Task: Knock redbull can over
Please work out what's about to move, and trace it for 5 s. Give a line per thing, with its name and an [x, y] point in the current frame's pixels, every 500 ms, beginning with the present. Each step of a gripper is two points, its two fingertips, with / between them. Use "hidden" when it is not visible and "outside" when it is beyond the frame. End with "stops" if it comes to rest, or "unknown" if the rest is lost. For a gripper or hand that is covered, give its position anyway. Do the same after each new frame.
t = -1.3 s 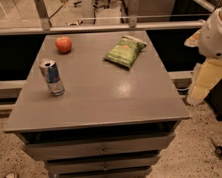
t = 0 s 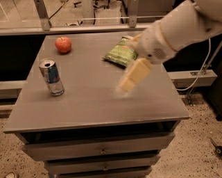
blue and silver Red Bull can: [52, 77] [52, 77] [52, 77] [52, 77] [52, 77] [54, 74] [56, 70] [60, 64] [68, 55] [75, 63] [79, 75]
robot gripper with yellow fingers: [119, 93]/[127, 43] [87, 95]/[98, 47] [55, 97]/[69, 50] [43, 99]/[58, 55] [40, 98]/[55, 58] [44, 88]/[56, 59] [48, 78]/[57, 61] [54, 68]/[60, 58] [65, 61]/[68, 51] [75, 71]/[73, 58] [82, 83]/[75, 70]

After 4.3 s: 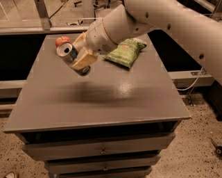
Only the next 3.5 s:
blue and silver Red Bull can: [74, 59] [78, 71] [79, 78] [79, 81] [78, 85] [78, 86] stops
robot gripper with yellow fingers: [72, 66]/[72, 54] [80, 79]/[74, 66] [82, 85]/[74, 72] [81, 89]/[74, 76] [80, 92]/[74, 79] [87, 93]/[77, 72] [94, 94]/[80, 65] [99, 95]/[82, 60]

